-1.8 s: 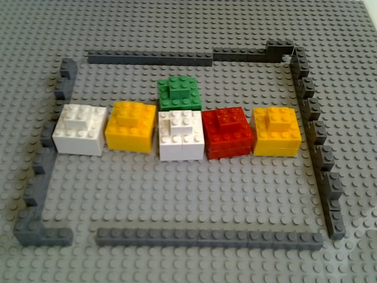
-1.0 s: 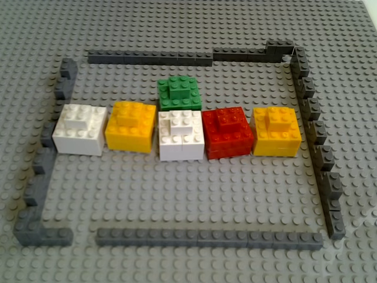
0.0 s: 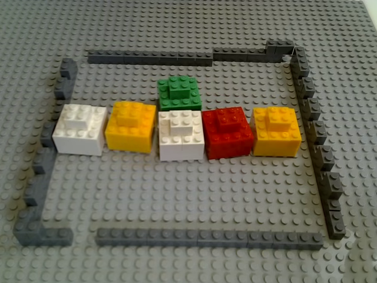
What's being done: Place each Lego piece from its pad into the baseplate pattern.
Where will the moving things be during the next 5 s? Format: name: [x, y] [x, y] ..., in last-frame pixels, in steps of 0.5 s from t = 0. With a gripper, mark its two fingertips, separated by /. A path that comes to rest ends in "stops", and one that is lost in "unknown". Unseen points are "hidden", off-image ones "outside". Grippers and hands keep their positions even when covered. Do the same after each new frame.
black Lego block: hidden hidden hidden hidden hidden hidden hidden hidden [375, 206] [300, 178] [230, 158]
right gripper: outside outside outside outside outside outside outside outside outside [247, 147]/[280, 144] [224, 145]/[256, 145]

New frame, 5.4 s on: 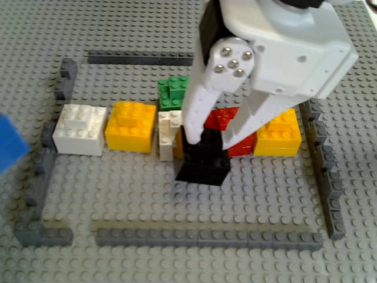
black Lego block: [203, 156] [200, 159] [196, 162] [190, 161] [189, 162] [190, 166] [190, 167] [190, 167] [191, 168] [191, 169] [191, 172]
blue Lego block: [1, 143] [36, 80] [70, 17] [108, 5] [132, 14] [147, 34] [158, 42] [167, 49] [174, 60] [179, 69] [179, 73]
left gripper: outside outside outside outside [117, 5]/[147, 0] [129, 22]/[158, 16] [141, 30]/[170, 26] [151, 38]/[179, 35] [159, 49]/[187, 47] [165, 59]/[196, 57] [165, 62]/[210, 60]
right gripper: [193, 143]/[224, 147] [190, 146]/[221, 151] [187, 150]/[217, 154] [181, 149]/[211, 154] [179, 150]/[209, 155] [156, 144]/[207, 154] [183, 128]/[221, 134] [207, 117]/[233, 119] outside outside outside

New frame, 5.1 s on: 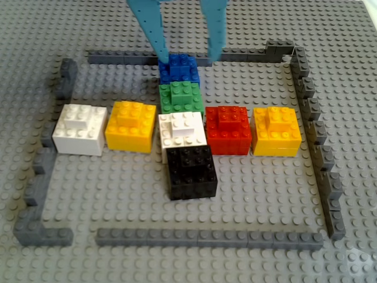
left gripper: [165, 62]/[213, 61] [153, 54]/[211, 53] [103, 149]/[198, 54] [56, 245]/[185, 57] outside outside outside outside outside outside outside

